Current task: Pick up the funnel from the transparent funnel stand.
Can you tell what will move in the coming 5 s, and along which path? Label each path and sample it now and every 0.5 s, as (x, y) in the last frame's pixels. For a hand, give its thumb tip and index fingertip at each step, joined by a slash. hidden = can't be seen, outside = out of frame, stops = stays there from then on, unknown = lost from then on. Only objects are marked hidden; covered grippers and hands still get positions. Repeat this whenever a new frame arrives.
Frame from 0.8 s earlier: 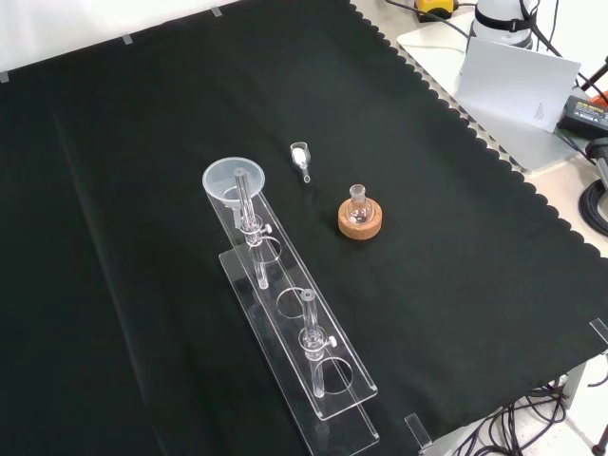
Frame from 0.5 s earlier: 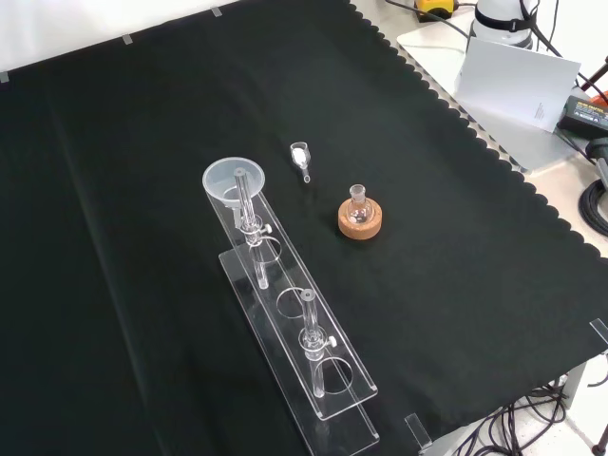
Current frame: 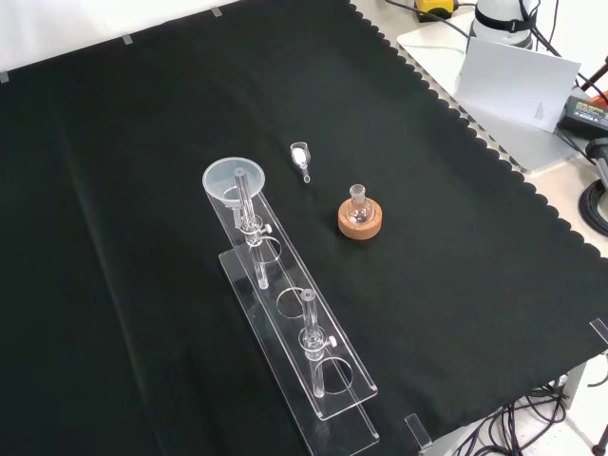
five-fingered robot hand: outside outside outside outside (312, 95)/(200, 58) (297, 125)/(190, 94) (292, 149)/(187, 123) (284, 173)/(181, 152) (283, 181)/(180, 161) (284, 192)/(184, 175) (284, 198)/(185, 183)

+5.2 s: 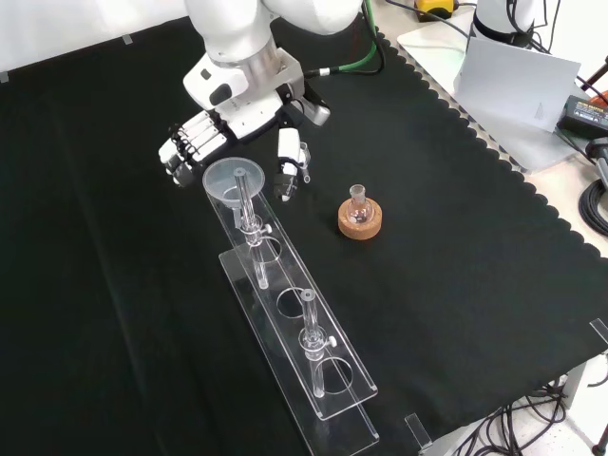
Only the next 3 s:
translucent plastic funnel: (234, 185) (234, 185) (237, 184) (240, 182) (242, 178) (243, 166) (243, 155)
five-fingered robot hand: (282, 199)/(184, 184) (284, 203)/(188, 189) (279, 203)/(191, 191) (274, 203)/(194, 193) (270, 199)/(197, 190) (270, 188)/(200, 176) (272, 178)/(200, 164)

